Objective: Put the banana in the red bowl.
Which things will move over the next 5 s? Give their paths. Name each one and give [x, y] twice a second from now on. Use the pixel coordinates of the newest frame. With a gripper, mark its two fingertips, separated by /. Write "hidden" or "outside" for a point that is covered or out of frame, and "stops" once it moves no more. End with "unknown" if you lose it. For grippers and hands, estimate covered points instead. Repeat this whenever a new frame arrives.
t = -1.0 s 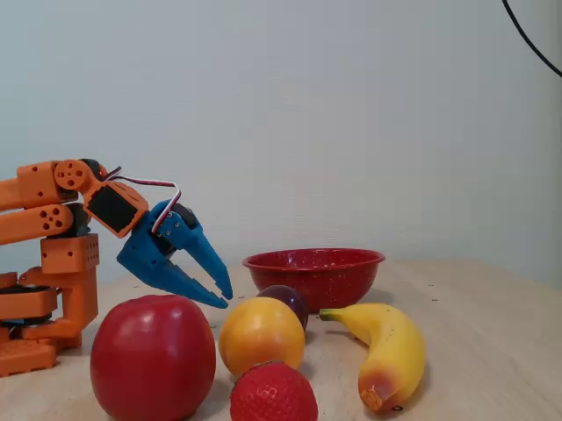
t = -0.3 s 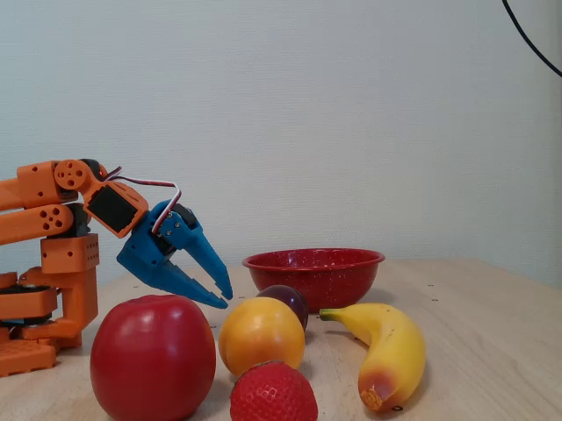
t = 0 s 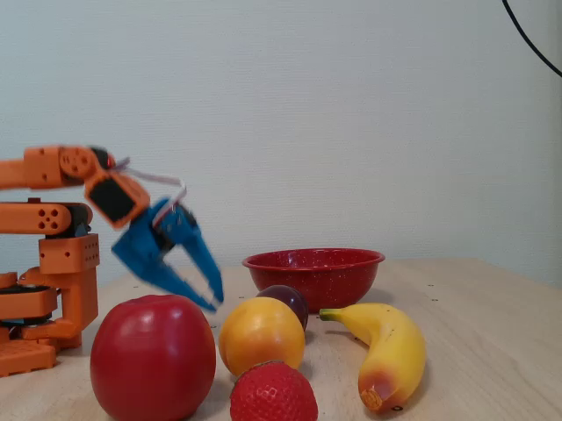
yellow banana: [386, 349] [386, 349] [386, 349] [386, 349] [386, 349] [386, 349] [386, 349] [386, 349] [384, 351] [375, 342] [358, 314]
blue robot gripper: [214, 310]/[221, 302] [225, 246]/[233, 239] [250, 222]/[277, 210] [274, 251]/[366, 216] [296, 315]/[425, 259] [323, 338]/[451, 273] [351, 360]/[478, 287] [359, 365]/[474, 307] [360, 365]/[446, 342] [356, 353]/[421, 343] [342, 325]/[405, 320]

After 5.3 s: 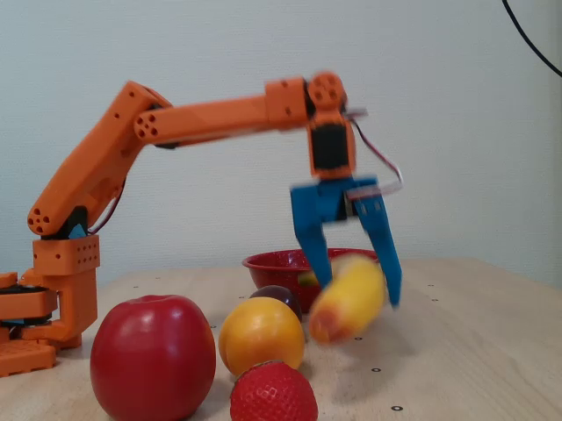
yellow banana: [349, 296] [310, 146] [285, 172] [269, 209] [285, 245] [297, 251] [289, 254] [288, 255] [286, 253] stops
blue robot gripper: [335, 308]/[395, 306] [300, 158]/[363, 146] [281, 189]/[323, 173] [268, 228]/[297, 210] [268, 260]/[299, 240] [279, 241]/[296, 231] [276, 204]/[283, 198] [242, 218]/[249, 210] [223, 259]/[229, 251] [223, 291]/[227, 282] [234, 297]/[238, 288]

